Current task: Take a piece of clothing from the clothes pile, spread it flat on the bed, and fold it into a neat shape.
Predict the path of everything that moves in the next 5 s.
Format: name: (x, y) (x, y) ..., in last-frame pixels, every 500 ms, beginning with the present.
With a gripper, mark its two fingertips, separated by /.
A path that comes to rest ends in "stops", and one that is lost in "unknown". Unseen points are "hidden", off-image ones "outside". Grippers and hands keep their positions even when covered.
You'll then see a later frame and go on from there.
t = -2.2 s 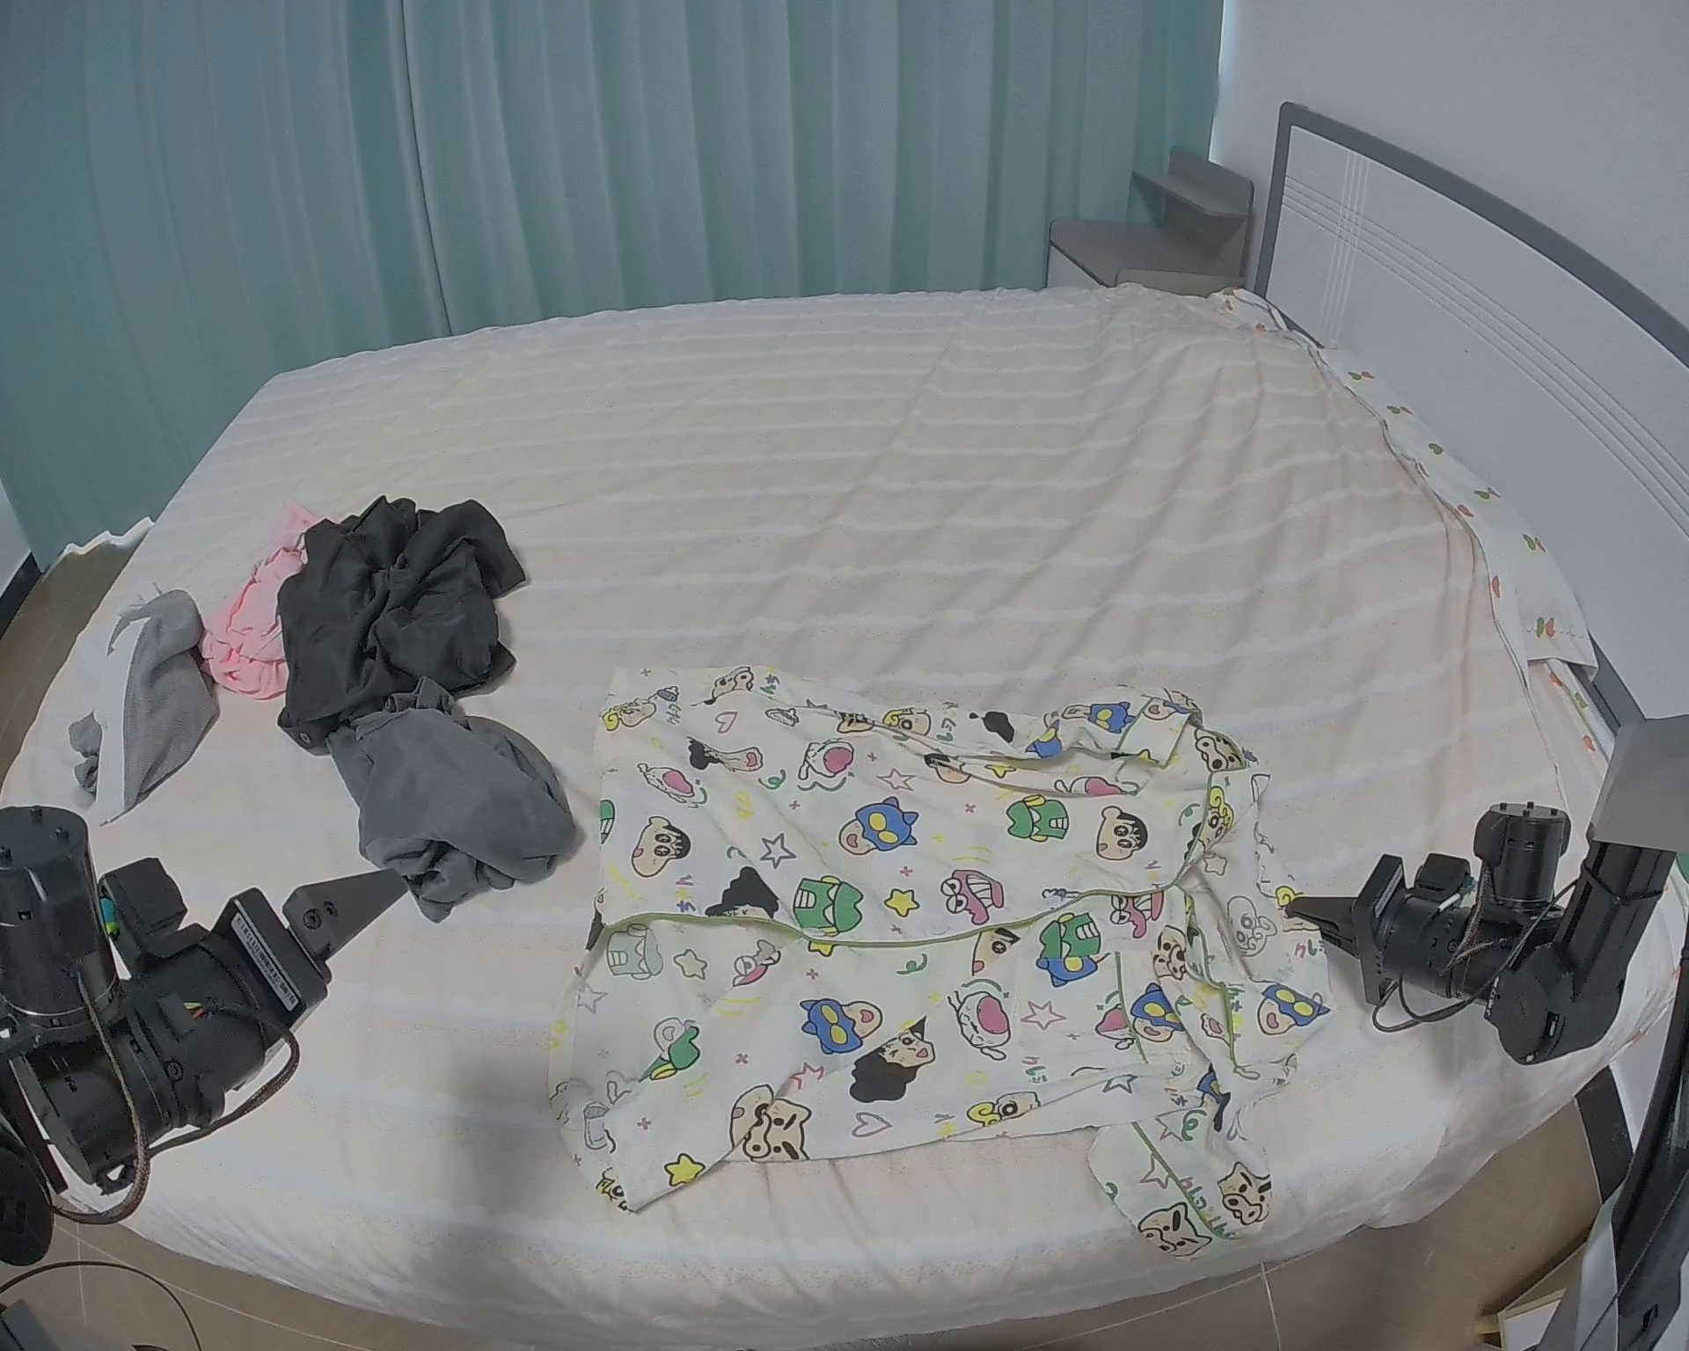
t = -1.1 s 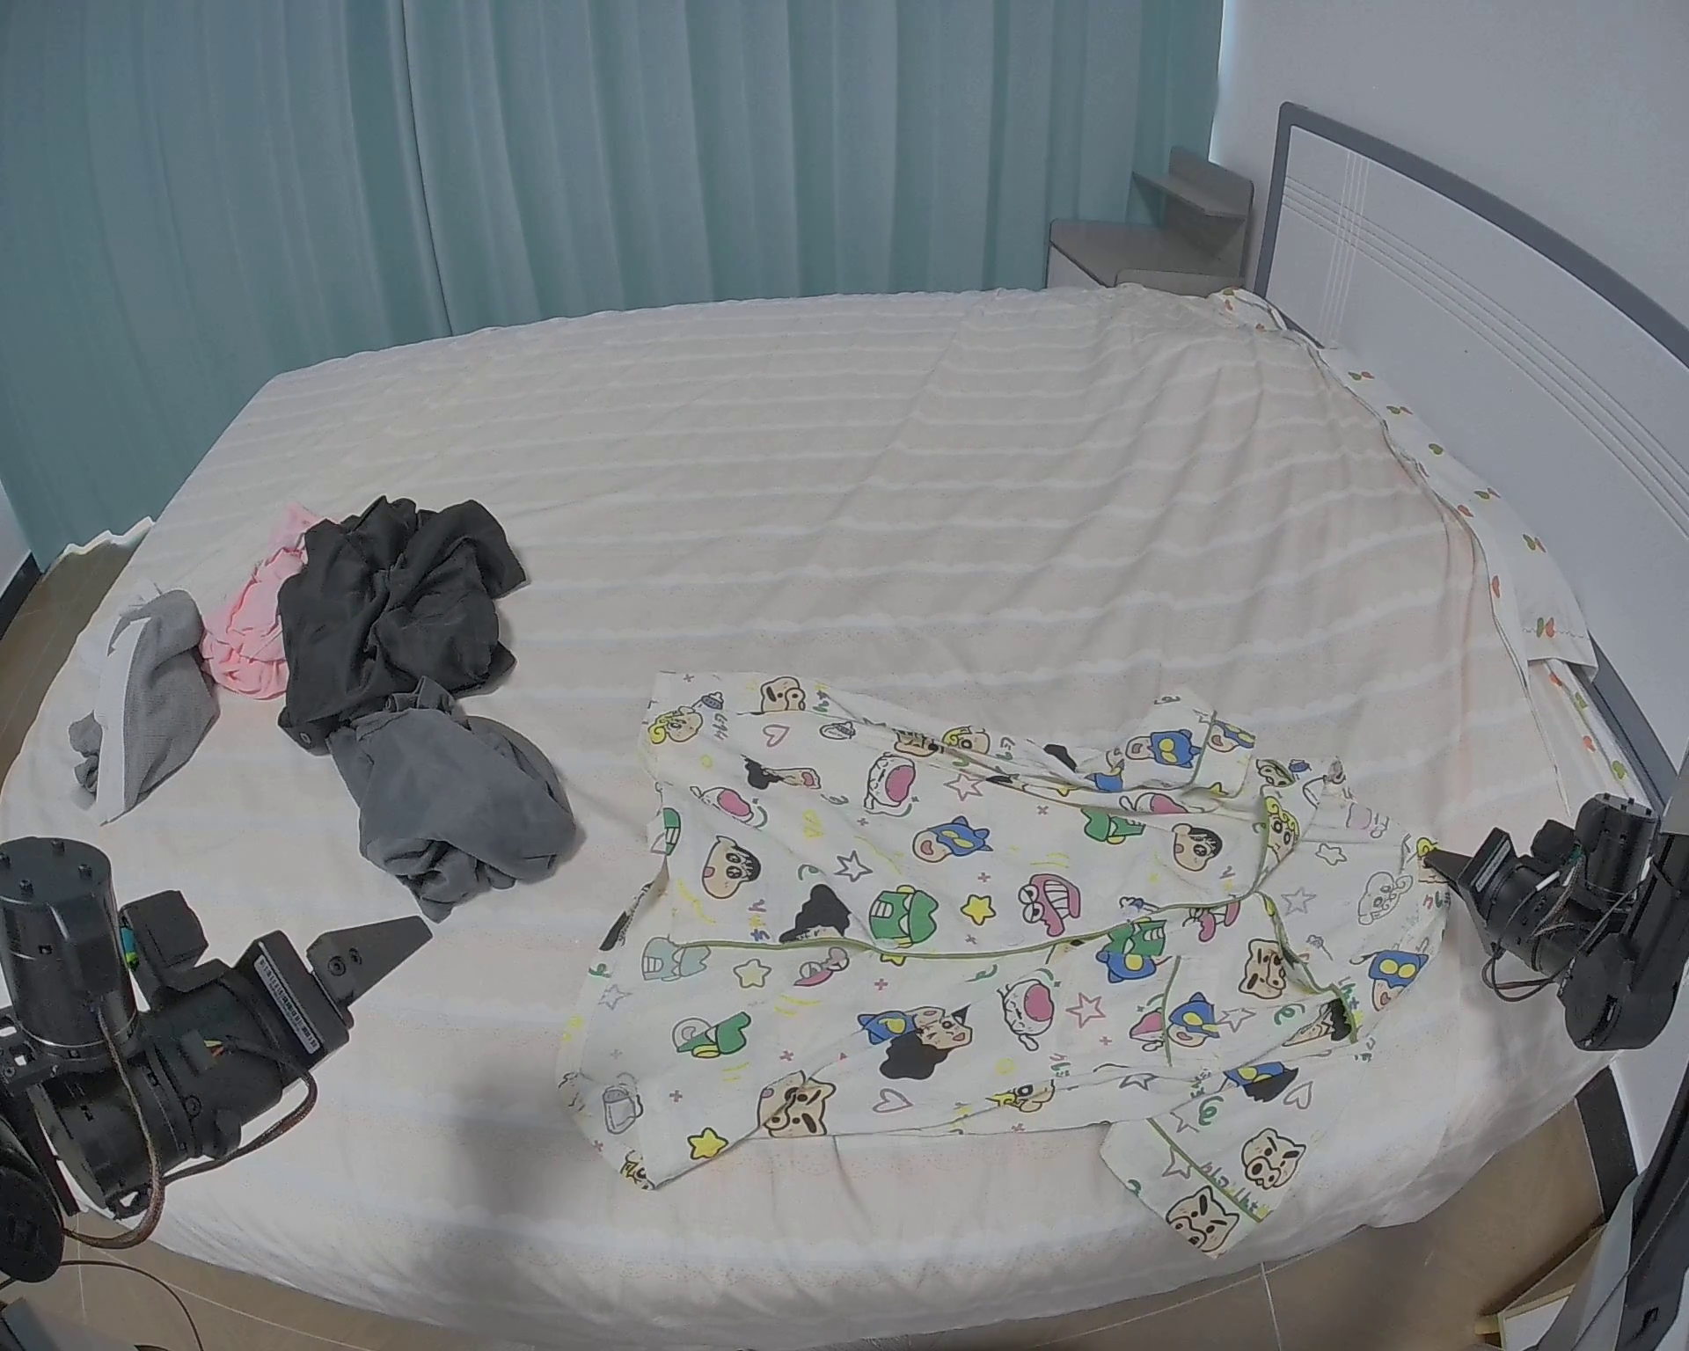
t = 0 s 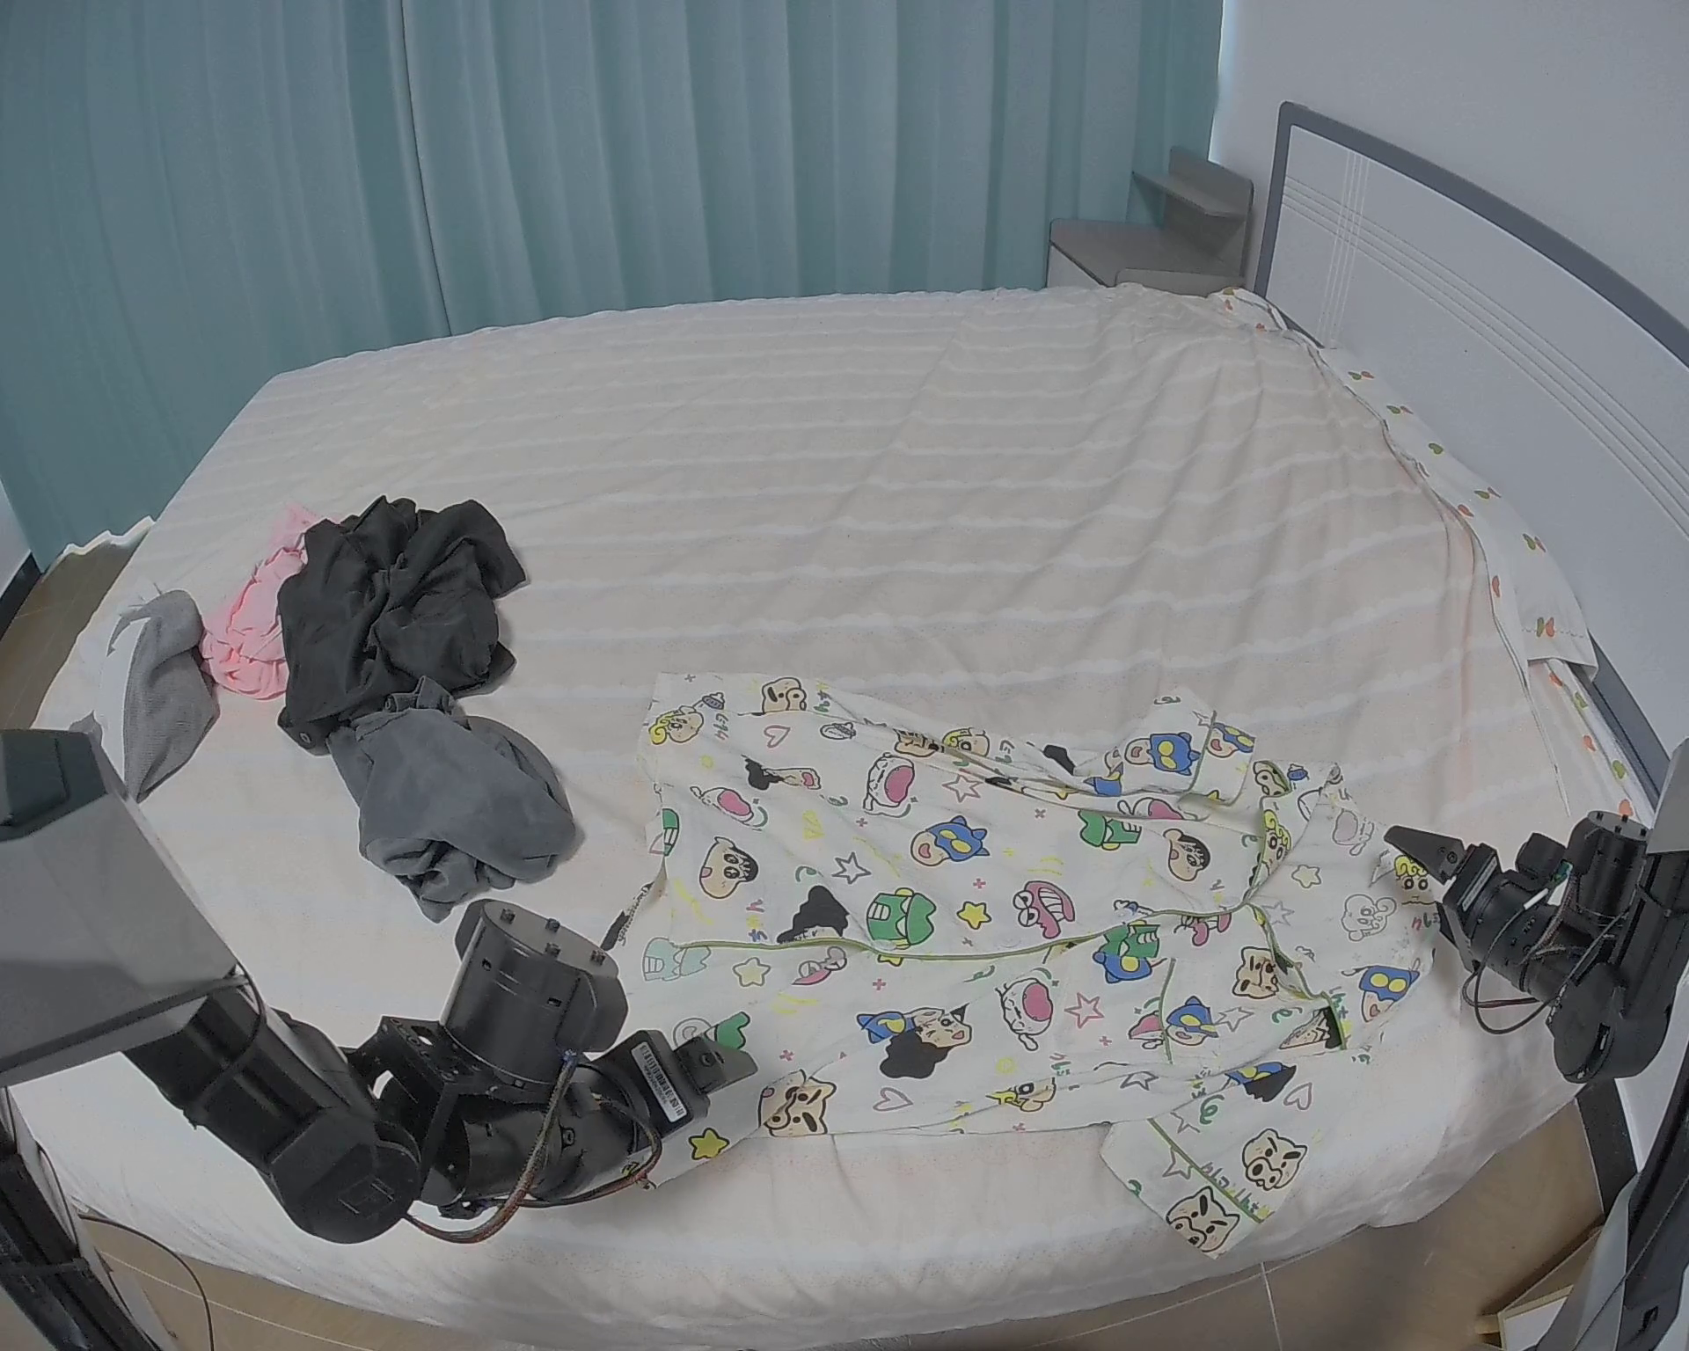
robot's left gripper: (628, 1134)/(742, 1060) (641, 1099)/(729, 1037) (663, 1052)/(668, 1048) (611, 1093)/(672, 1050) (625, 1104)/(735, 1026) (593, 1072)/(707, 995) (625, 1071)/(737, 1003) (662, 1066)/(714, 1035) (667, 1020)/(672, 1016) (618, 912)/(623, 909) (647, 823)/(652, 820)

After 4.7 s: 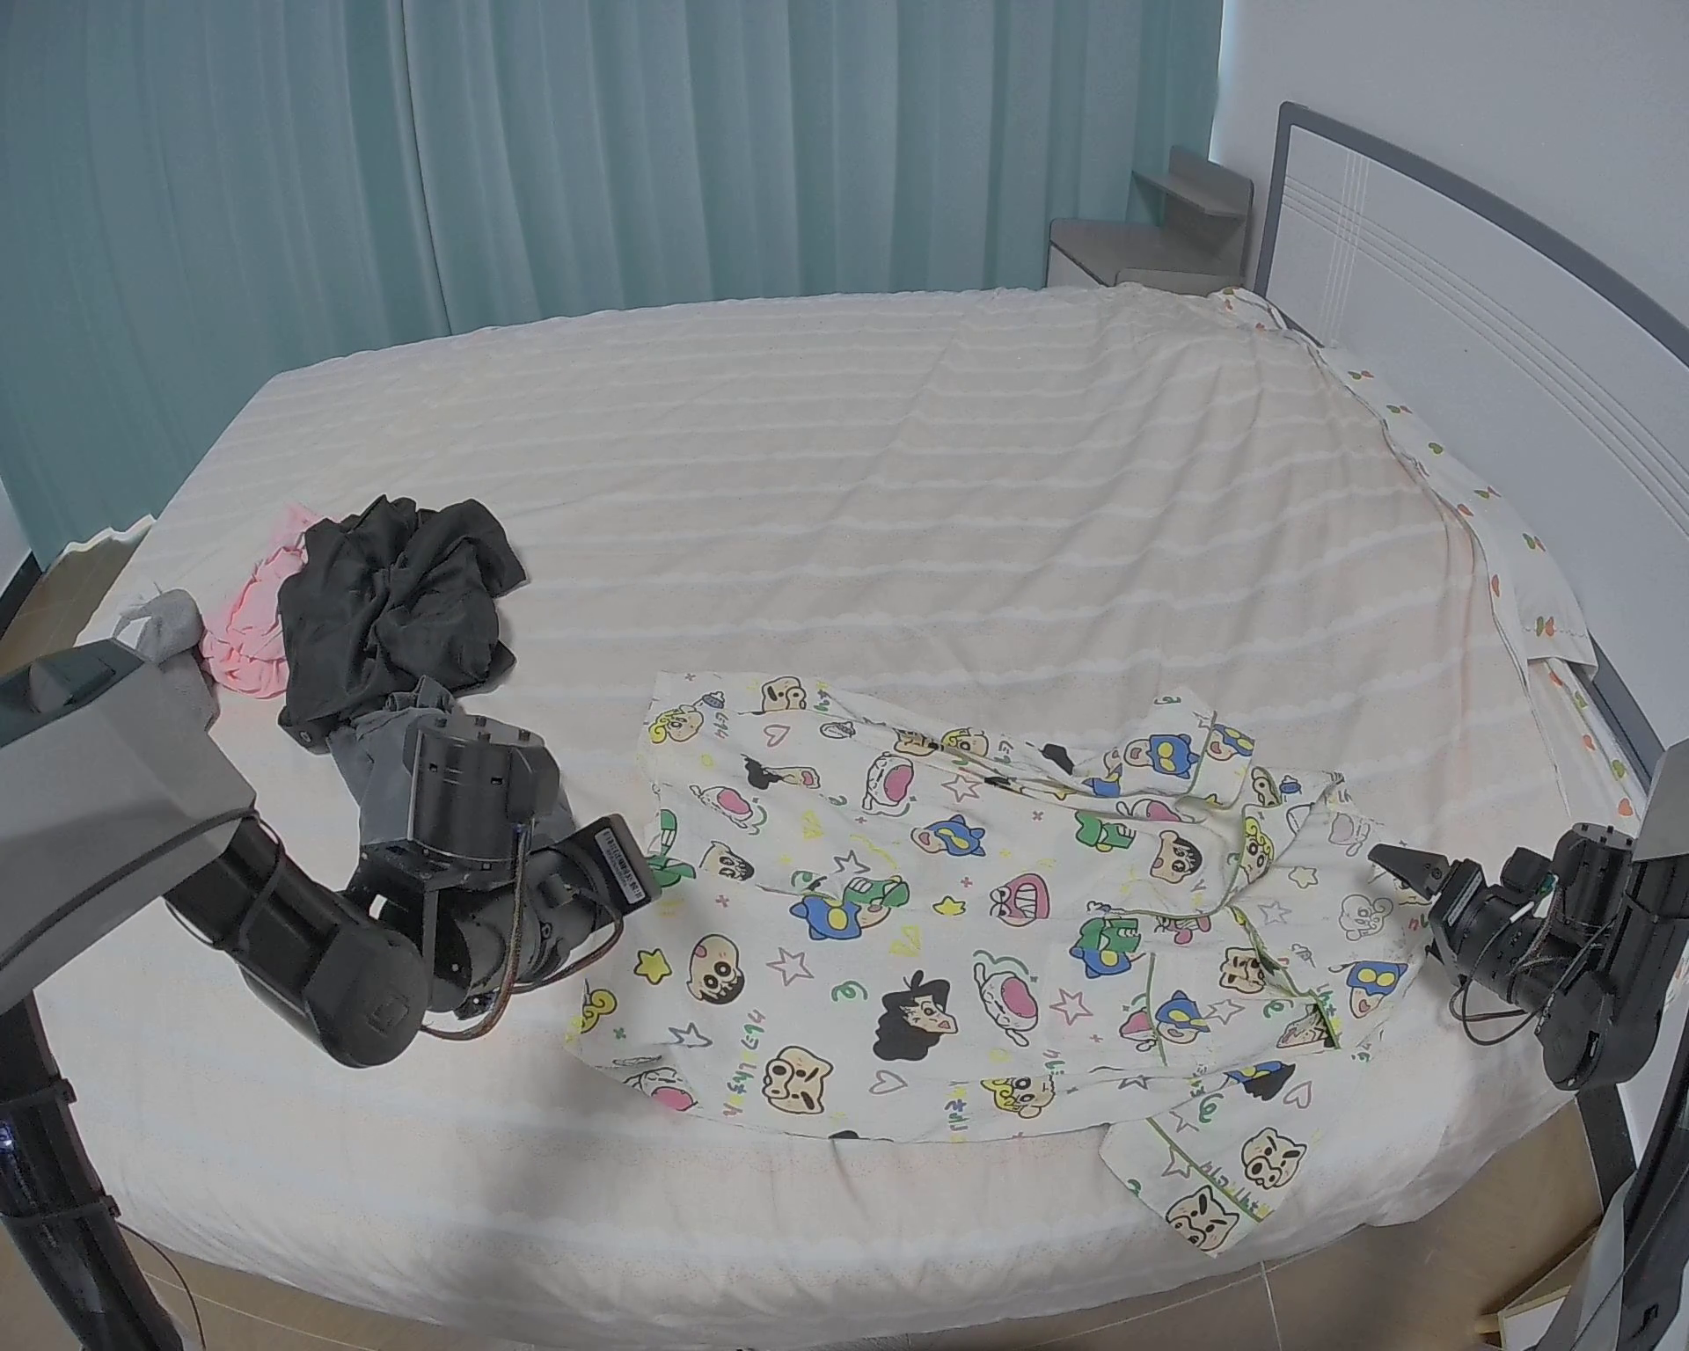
robot's left gripper: (621, 862)/(626, 859) (659, 827)/(664, 824) (557, 865)/(665, 815) (525, 974)/(642, 922) (558, 996)/(685, 1008) (576, 1002)/(684, 1078) (592, 991)/(696, 1064) (610, 1021)/(695, 1082) (627, 1062)/(632, 1066) (581, 1126)/(586, 1130) (566, 1186)/(570, 1190)

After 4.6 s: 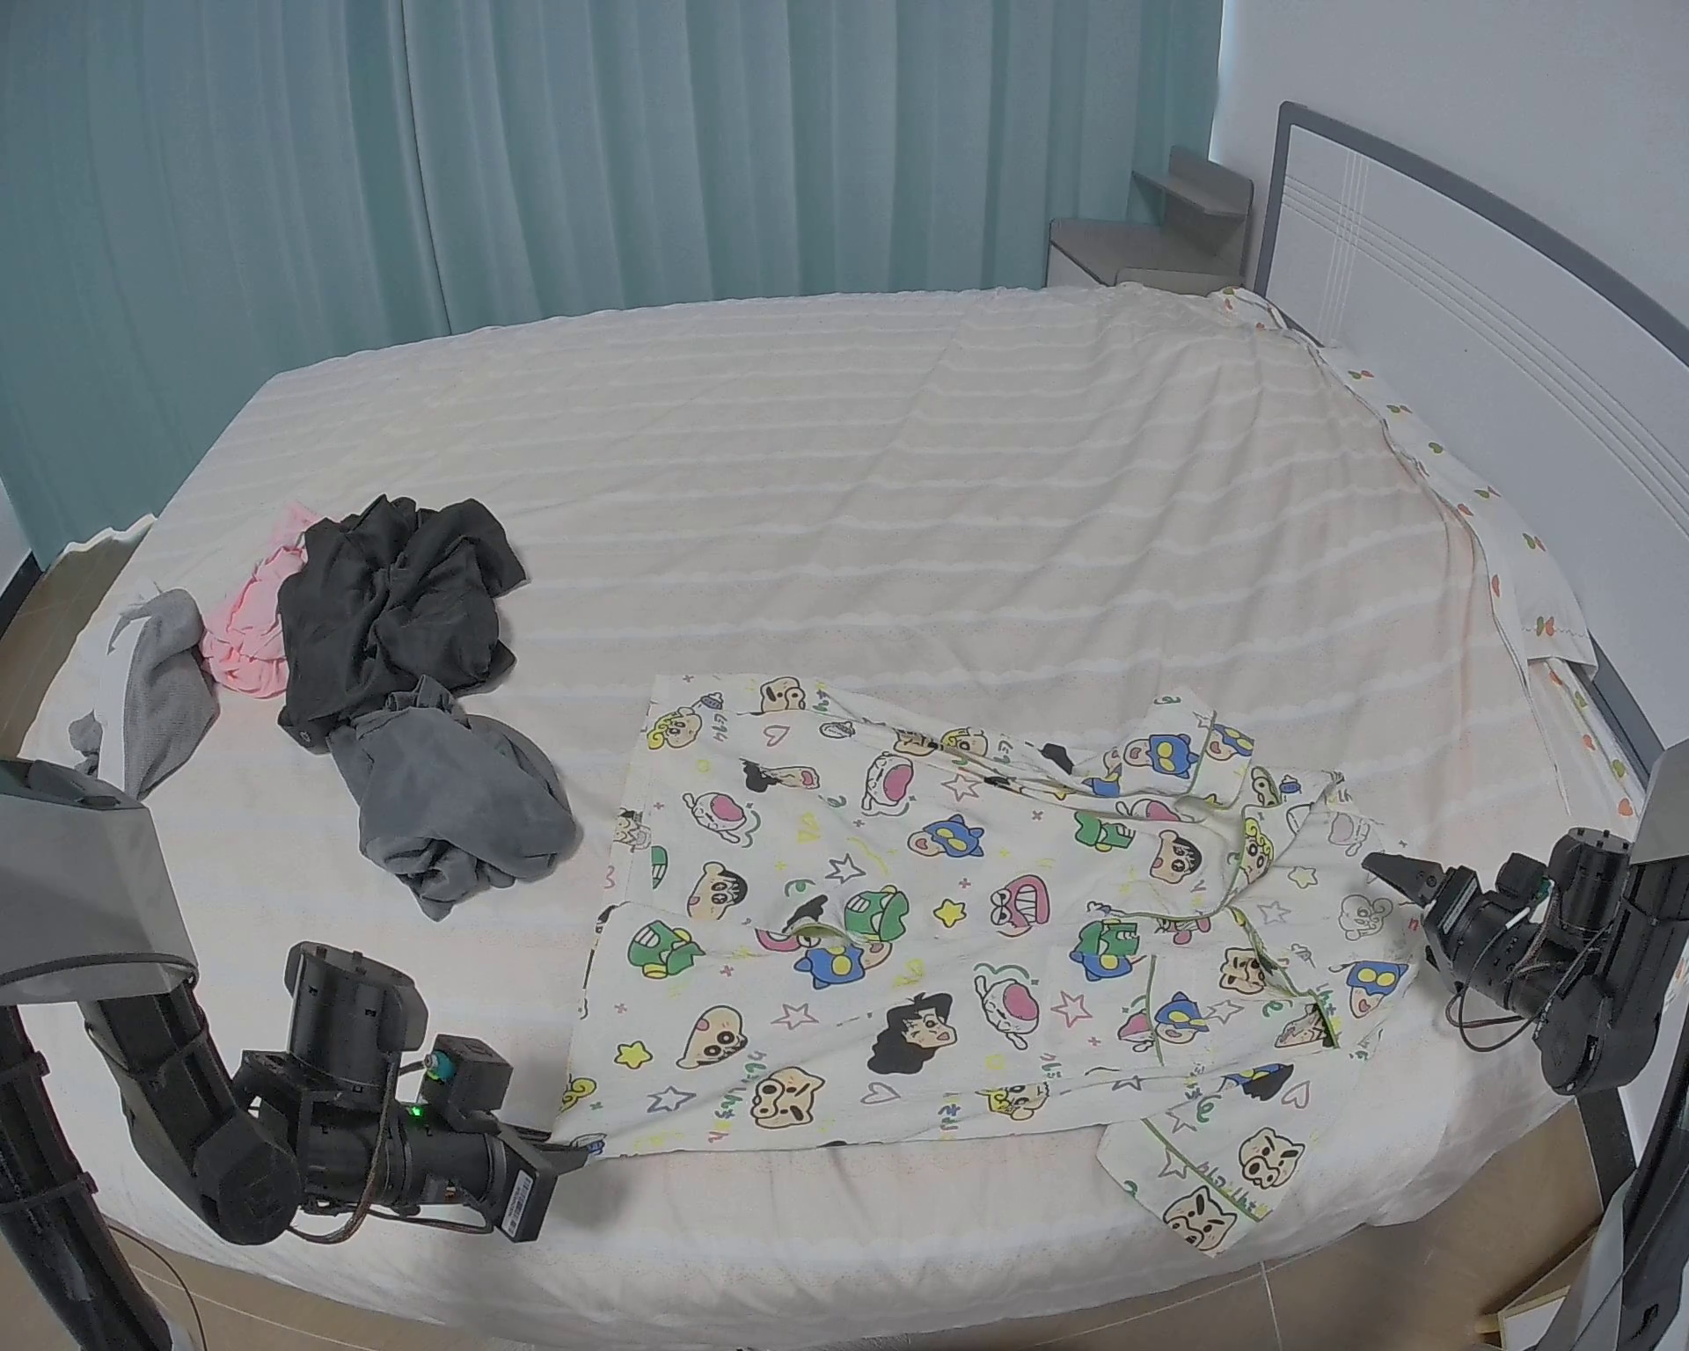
white cartoon-print shirt: (990, 939) (983, 945) (976, 950) (976, 950) (976, 950) (976, 950) (976, 951) (976, 953) (979, 966) stops
robot's left gripper: (576, 1143)/(581, 1146) (562, 1188)/(567, 1192) (560, 1184)/(565, 1188) (557, 1186)/(562, 1189) (555, 1176)/(560, 1179) (556, 1177)/(561, 1179) (555, 1177)/(560, 1180) (554, 1179)/(559, 1182) (549, 1194)/(554, 1196) (541, 1218)/(547, 1221) (542, 1218)/(547, 1221)
robot's right gripper: (1371, 850)/(1402, 913) (1384, 821)/(1414, 884) (1408, 941)/(1452, 991) (1353, 1048)/(1404, 1094) (1271, 1119)/(1337, 1148) (1237, 1148)/(1311, 1173) (1193, 1142)/(1269, 1171) (1242, 1178)/(1246, 1179) (1300, 1209)/(1304, 1209) (1351, 1218)/(1355, 1218) (1279, 1231)/(1363, 1224)

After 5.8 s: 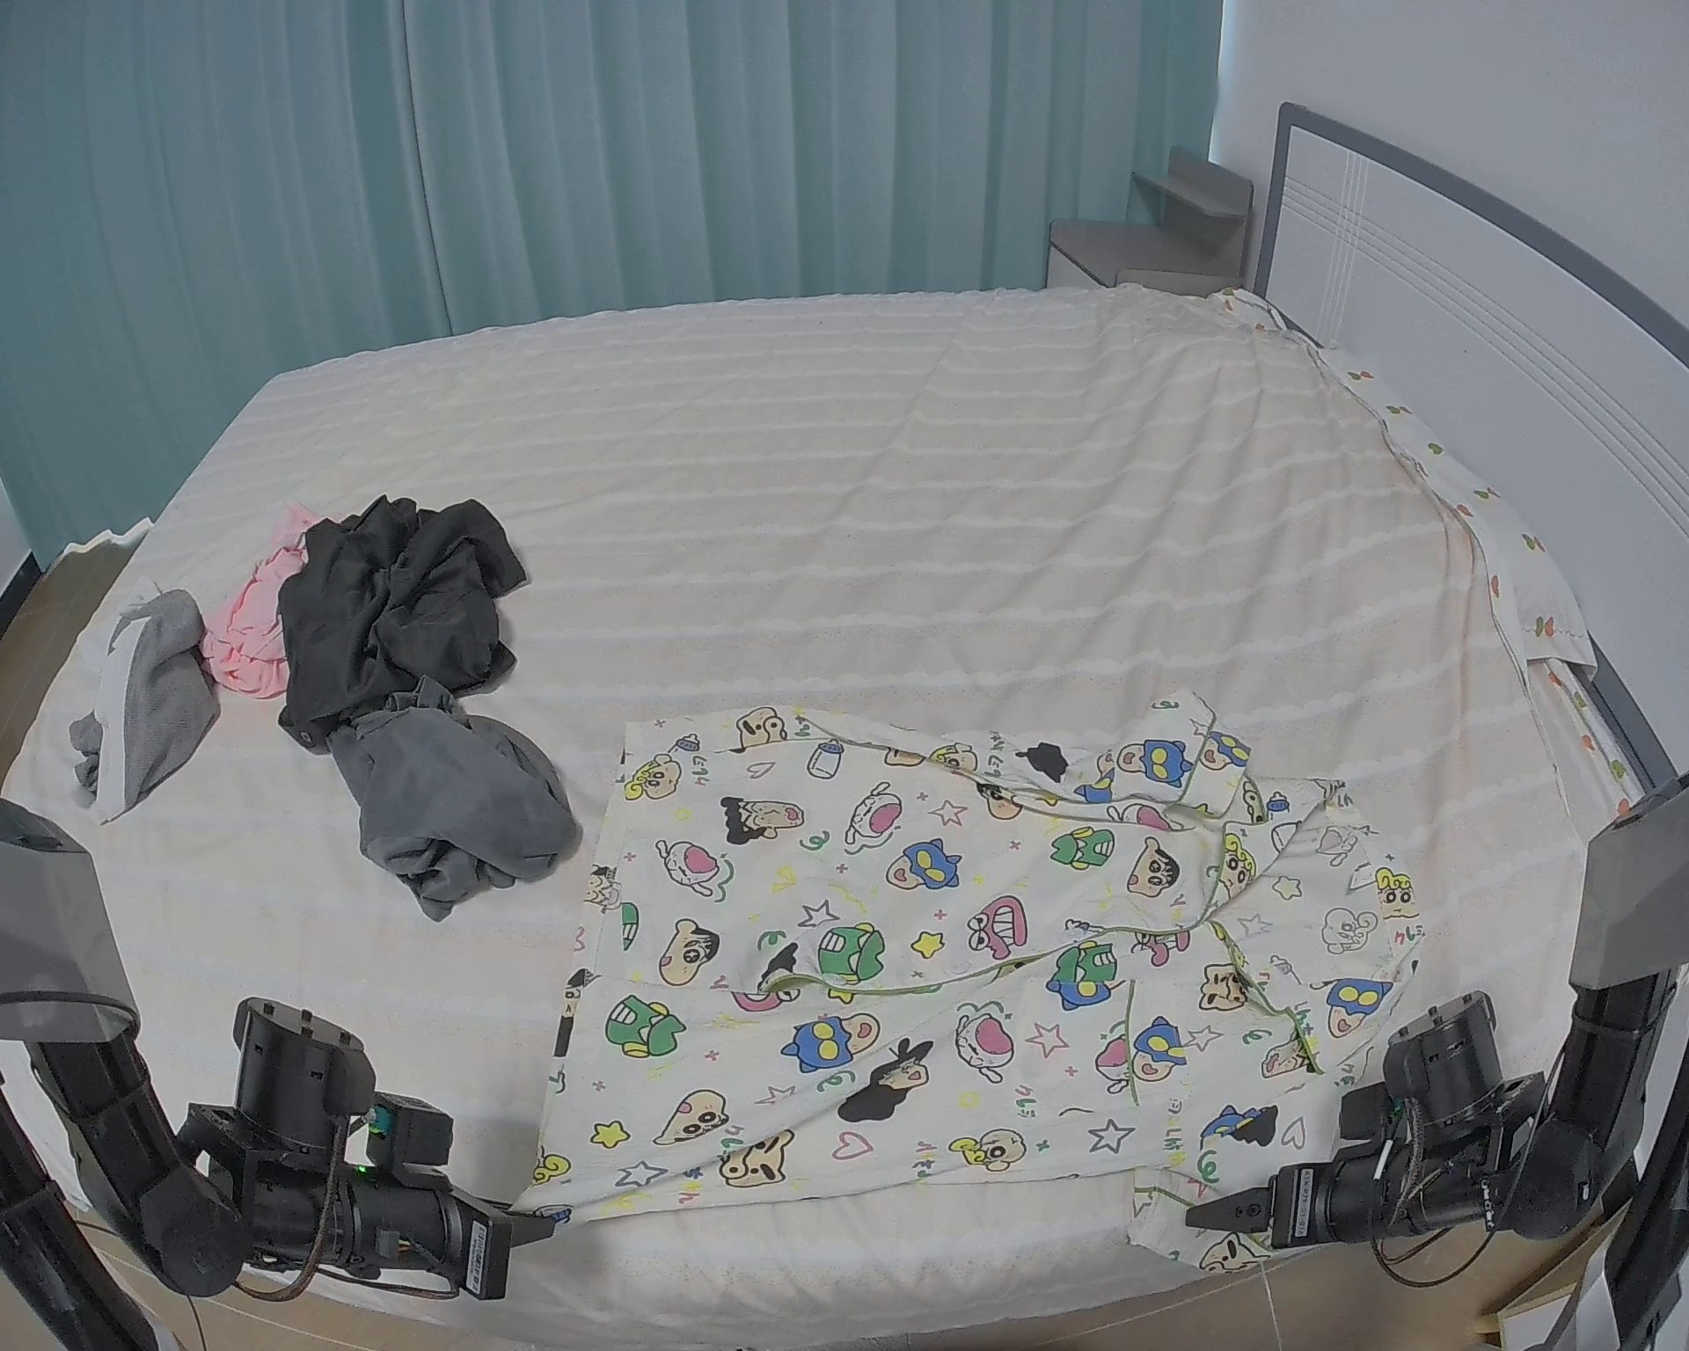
white cartoon-print shirt: (974, 974) (975, 979) (976, 987) (976, 1000) (976, 1017) (976, 1039) (976, 1062) stops
robot's left gripper: (544, 1219)/(549, 1222) (546, 1218)/(551, 1221) (547, 1221)/(552, 1223) (539, 1247)/(544, 1250) (487, 1205)/(598, 1265) (482, 1098)/(592, 1109) (495, 1061)/(606, 1066) stops
robot's right gripper: (1191, 1206)/(1288, 1201) (1249, 1214)/(1253, 1214) (1300, 1257)/(1304, 1256) (1333, 1259)/(1338, 1258) (1293, 1260)/(1390, 1236) (1344, 1044)/(1421, 1074) (1316, 857)/(1377, 942) (1226, 788)/(1281, 896) (1151, 791)/(1213, 888) (1126, 802)/(1193, 893) (1133, 667)/(1198, 755)

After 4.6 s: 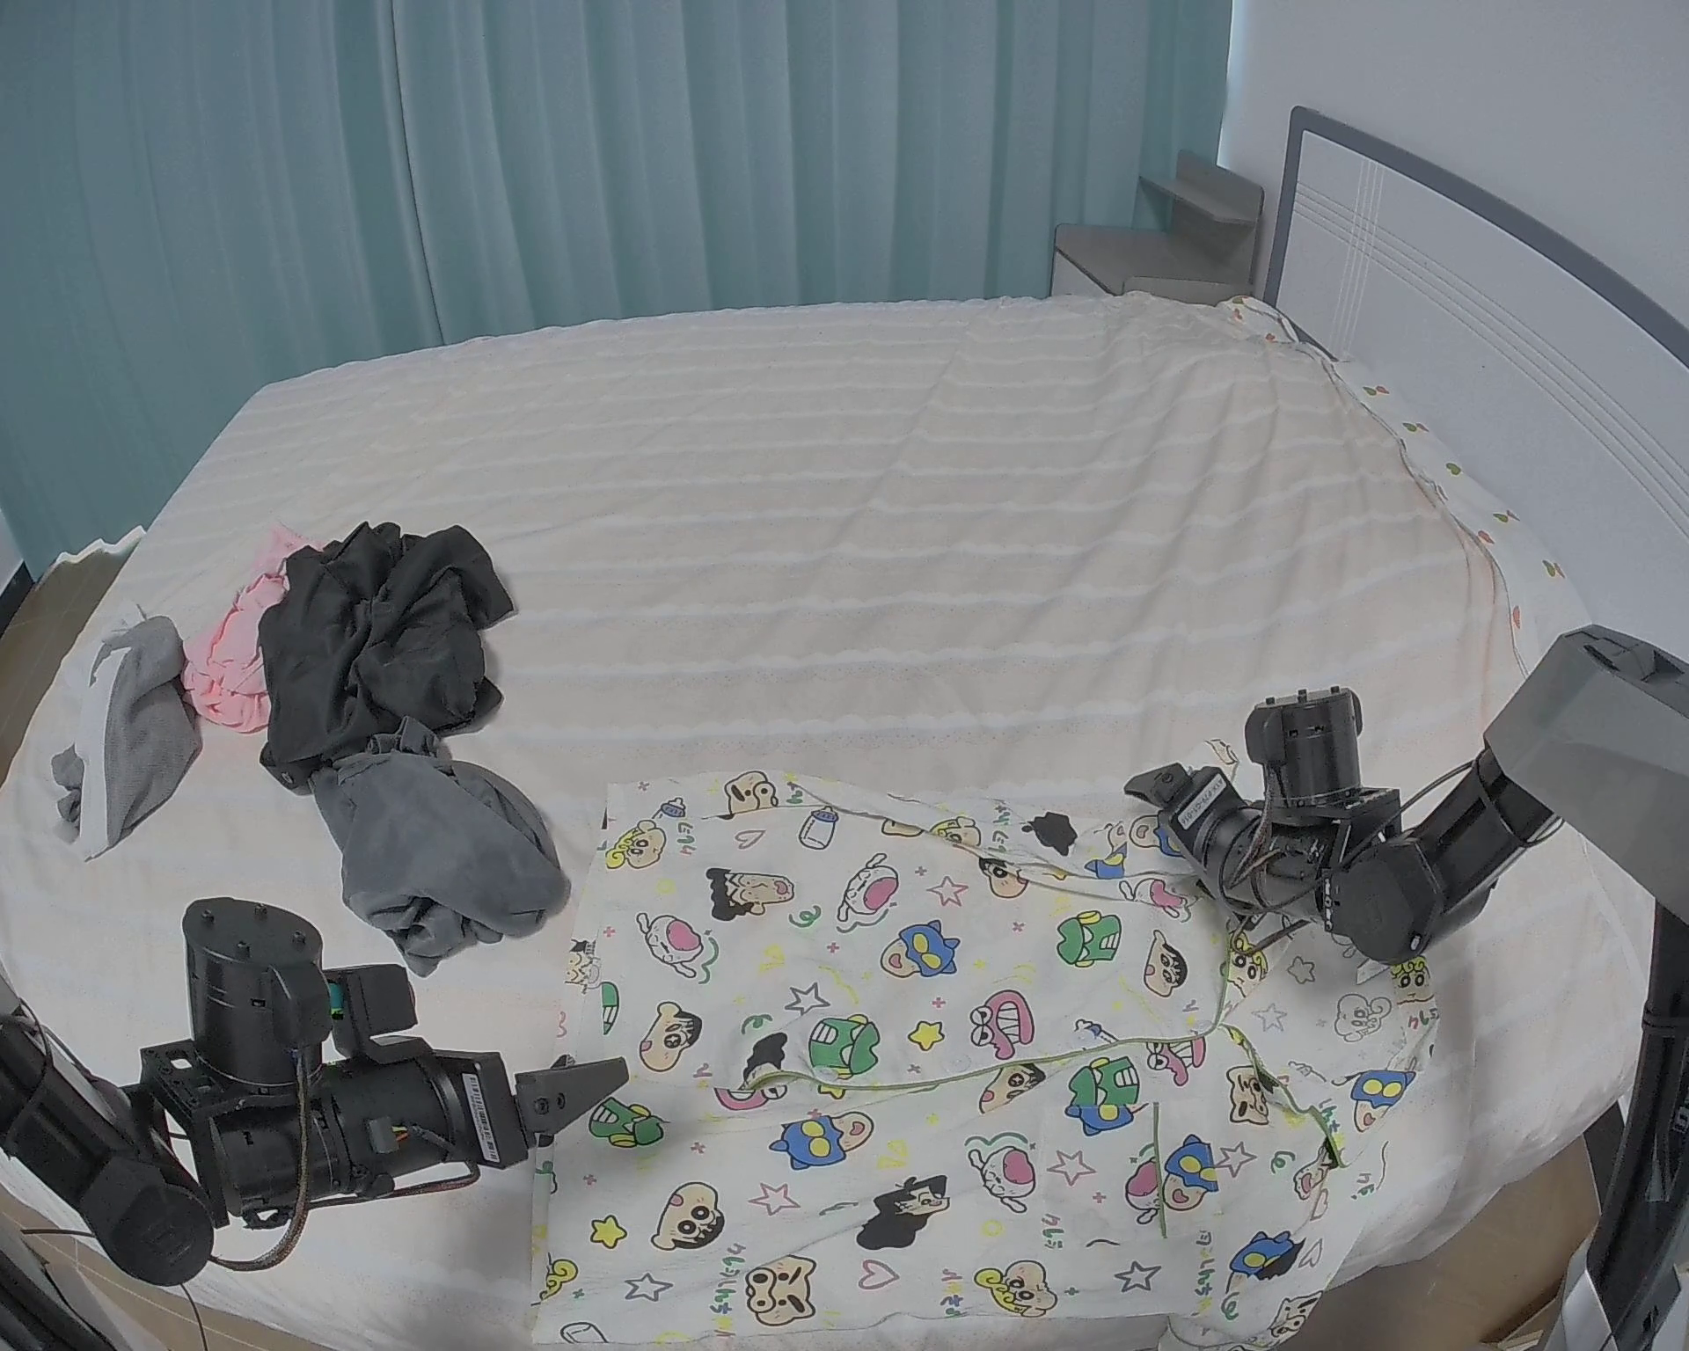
robot's right gripper: (1131, 778)/(1197, 869) (1131, 636)/(1196, 724) (1140, 583)/(1206, 661) (1065, 691)/(1146, 757) (996, 605)/(1075, 673) (1120, 685)/(1202, 738) (1227, 750)/(1302, 788) (1191, 744)/(1265, 777) (1163, 752)/(1183, 760) (1183, 685)/(1186, 686) (1175, 652)/(1200, 662)

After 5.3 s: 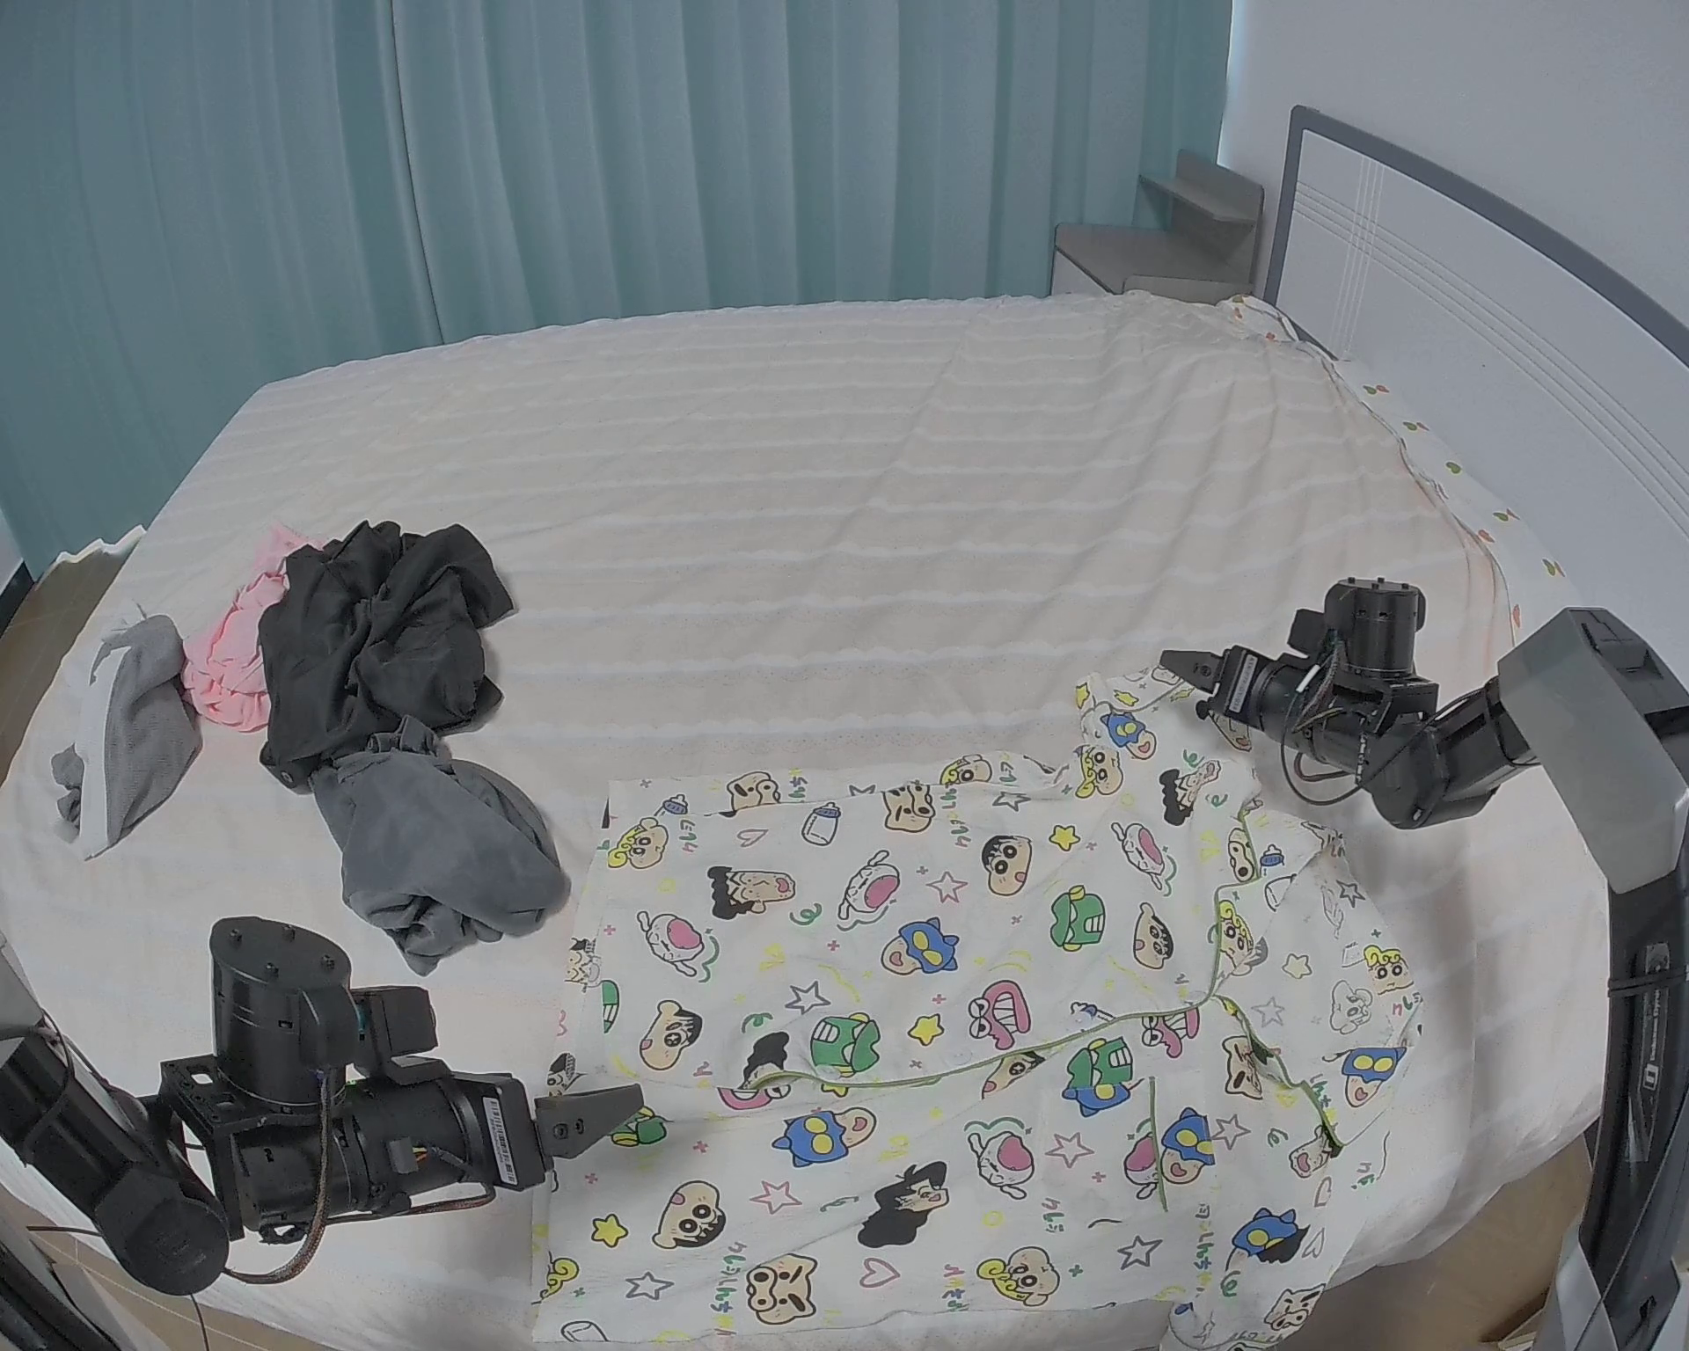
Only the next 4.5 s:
robot's left gripper: (509, 1080)/(630, 1091) (514, 1085)/(638, 1099) (523, 1091)/(649, 1108) (524, 1091)/(650, 1108) (525, 1092)/(652, 1110) (525, 1091)/(651, 1109) (509, 1074)/(638, 1088) (539, 908)/(675, 890) (607, 872)/(733, 829) (581, 832)/(684, 783)
robot's right gripper: (1170, 648)/(1248, 680) (1303, 728)/(1372, 770) (1336, 832)/(1398, 876) (1330, 886)/(1372, 915) (1378, 894)/(1381, 896) (1430, 880)/(1432, 882) (1445, 888)/(1450, 892) (1428, 825)/(1476, 890) (1431, 791)/(1458, 893) (1429, 839)/(1456, 934)

